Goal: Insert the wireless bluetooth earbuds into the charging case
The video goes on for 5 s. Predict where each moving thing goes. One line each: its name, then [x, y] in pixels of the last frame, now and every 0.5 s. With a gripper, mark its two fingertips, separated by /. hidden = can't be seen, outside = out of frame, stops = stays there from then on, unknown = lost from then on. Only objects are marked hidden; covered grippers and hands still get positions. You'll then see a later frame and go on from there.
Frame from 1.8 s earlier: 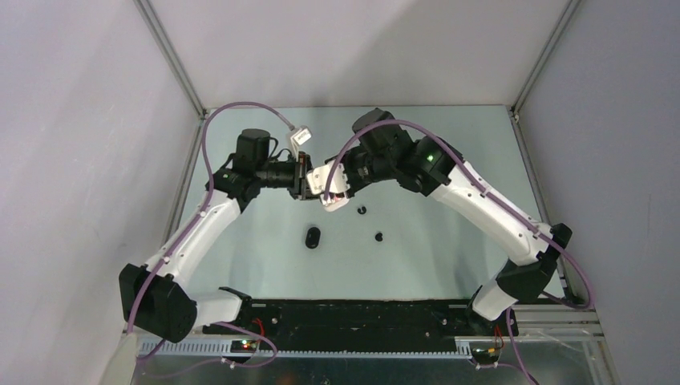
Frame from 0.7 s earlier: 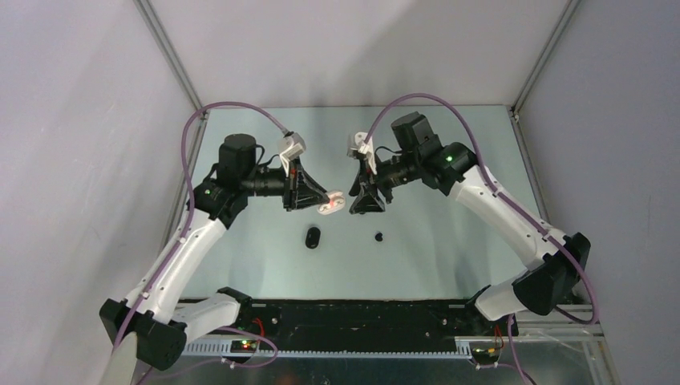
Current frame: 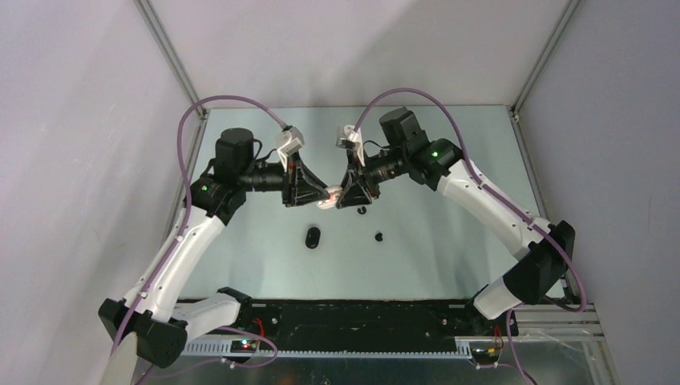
white charging case: [329, 199] [342, 192] [358, 187] [398, 198] [428, 206] [428, 206] [428, 206] [428, 206] hidden hidden [428, 206]
black charging case: [312, 237] [312, 237] [312, 237] [312, 237] [312, 237] [312, 237] [319, 238] [326, 238] stops
robot's left gripper: [329, 188]/[331, 195] [329, 181]/[335, 197] [298, 161]/[319, 186] [281, 202]/[305, 213] [275, 208]/[300, 211] [282, 230]/[304, 227] [306, 239]/[324, 239] [328, 242]/[345, 249] [284, 184]/[304, 185] [264, 190]/[284, 187] [261, 196]/[281, 192]
robot's right gripper: [336, 205]/[336, 197] [336, 181]/[337, 177] [365, 186]/[368, 186] [421, 204]/[425, 205] [437, 204]/[452, 209] [434, 199]/[449, 205] [432, 203]/[447, 209] [430, 202]/[444, 207] [381, 220]/[395, 213] [336, 240]/[350, 229] [324, 244]/[337, 233]

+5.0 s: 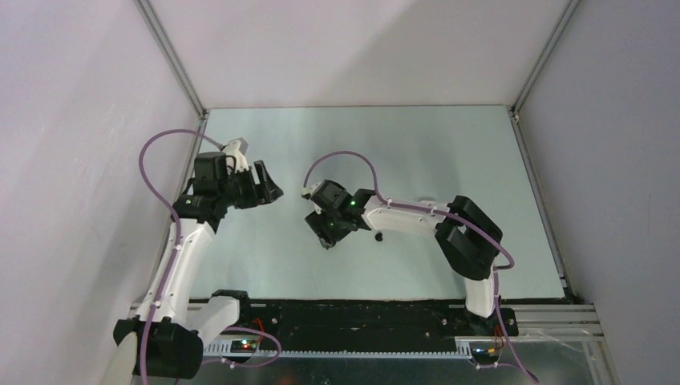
black charging case: [325, 238] [324, 238] [324, 238] hidden [320, 177] hidden hidden hidden [321, 192] [323, 195] [324, 198]
robot's left gripper: [261, 196]/[281, 192] [261, 203]/[281, 198] [263, 203]/[283, 198] [269, 203]/[286, 199] [296, 183]/[309, 190] [313, 175]/[322, 183] [319, 178]/[323, 182] [322, 178]/[324, 181] [319, 195]/[321, 200] [323, 199]/[324, 206] [323, 199]/[325, 205]
robot's right gripper: [324, 244]/[337, 233] [323, 244]/[337, 235] [327, 245]/[337, 237] [329, 237]/[336, 227] [329, 184]/[335, 170] [323, 190]/[328, 176] [323, 186]/[328, 172] [323, 186]/[328, 172] [343, 215]/[346, 184] [326, 208]/[329, 187] [332, 179]/[337, 165]

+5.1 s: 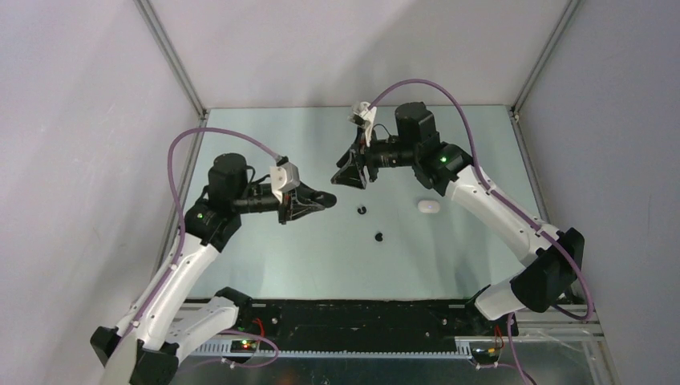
black charging case: [324, 199] [327, 196] [326, 193] [328, 192] [329, 191] [331, 190] [332, 189] [338, 188] [341, 198] hidden hidden
robot's left gripper: [324, 198]/[325, 205] [326, 193]/[328, 199] [327, 193]/[328, 200] [327, 193]/[328, 200] [330, 193]/[331, 199] [331, 193]/[332, 200] [331, 193]/[332, 199] [318, 177]/[329, 193] [324, 173]/[333, 184] [332, 178]/[339, 184] [337, 183]/[343, 188]
robot's right gripper: [331, 180]/[336, 166] [330, 205]/[330, 183] [329, 196]/[330, 181] [331, 190]/[332, 177] [334, 186]/[336, 179] [337, 189]/[338, 181] [338, 186]/[338, 186] [346, 181]/[346, 181] stops

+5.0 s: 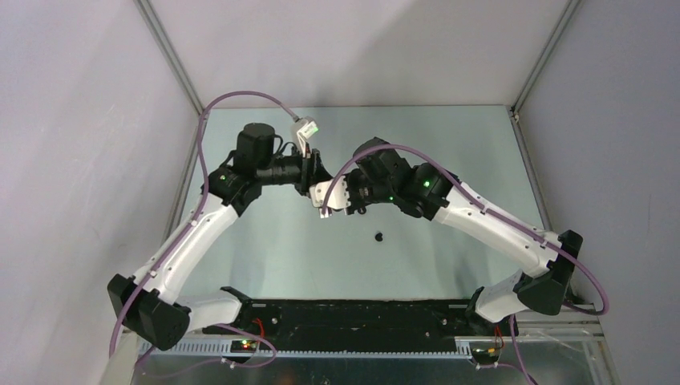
robot's left gripper: [337, 183]/[344, 188] [337, 182]/[345, 187] [340, 189]/[346, 193] [332, 179]/[342, 184] [337, 182]/[337, 182] [334, 180]/[335, 181] [323, 186]/[323, 187] [322, 186]/[322, 187] [322, 189]/[322, 190] stops
robot's right gripper: [345, 184]/[345, 184] [346, 181]/[346, 181] [343, 175]/[343, 175] [342, 173]/[342, 173] [342, 173]/[342, 173] [347, 176]/[347, 162] [348, 180]/[349, 170] [331, 194]/[330, 184] [331, 192]/[330, 177] [331, 189]/[331, 181] [329, 191]/[329, 186]

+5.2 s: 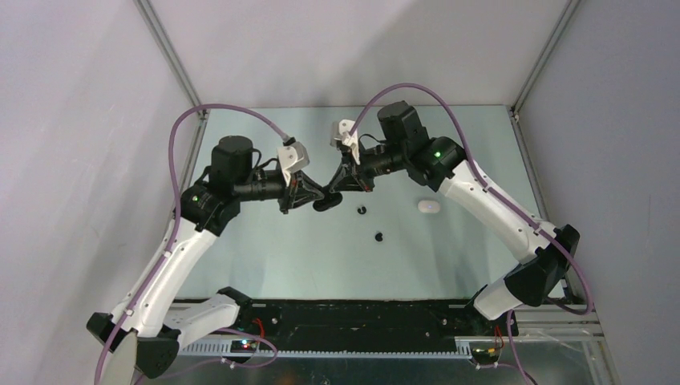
black charging case: [327, 199] [324, 205] [326, 203] [326, 205] [324, 205] [311, 194] [295, 193] stops
robot's left gripper: [323, 191]/[324, 194] [326, 179]/[331, 190] [325, 193]/[327, 197] [325, 195]/[326, 198] [323, 195]/[324, 197] [308, 182]/[309, 184] [294, 183]/[294, 184] [293, 185]/[294, 186] stops
robot's right gripper: [329, 188]/[329, 187] [327, 192]/[327, 192] [328, 190]/[328, 190] [329, 192]/[329, 191] [348, 181]/[349, 169] [376, 224]/[377, 219] [379, 228]/[378, 221] [377, 231]/[373, 223] [379, 236]/[374, 229] stops

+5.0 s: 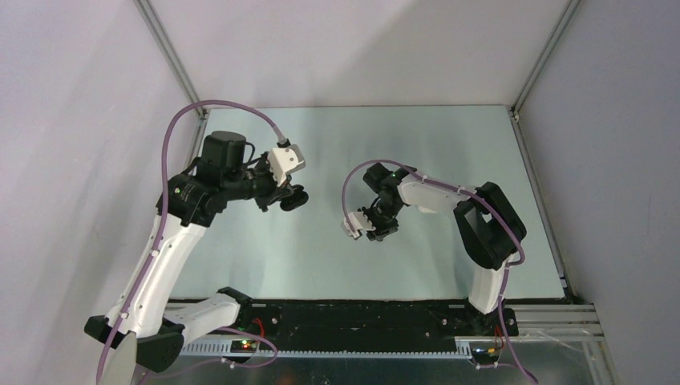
black charging case: [293, 198] [293, 198] [293, 198] [293, 198] [293, 198] [293, 198] [293, 198] [296, 199] [307, 202] [319, 205] [321, 206]
black earbud: [378, 236] [378, 236] [378, 236] [378, 236] [379, 236] [380, 238] [380, 239] [379, 231] [366, 216] [346, 207] [334, 205]
robot's left gripper: [292, 188]/[293, 190] [292, 188]/[293, 190] [292, 188]/[292, 190] [292, 188]/[292, 190] [291, 188]/[292, 189] [291, 189]/[292, 190] [291, 189]/[292, 190] [292, 189]/[293, 190] [307, 195]/[308, 196] [321, 195]/[321, 197] [321, 196]/[322, 198]
robot's right gripper: [379, 239]/[374, 232] [381, 239]/[376, 233] [379, 238]/[374, 232] [375, 237]/[370, 231] [378, 236]/[373, 230] [379, 237]/[376, 234] [380, 239]/[378, 237] [380, 237]/[380, 237] [372, 212]/[372, 212] [346, 204]/[346, 204] [331, 206]/[331, 206]

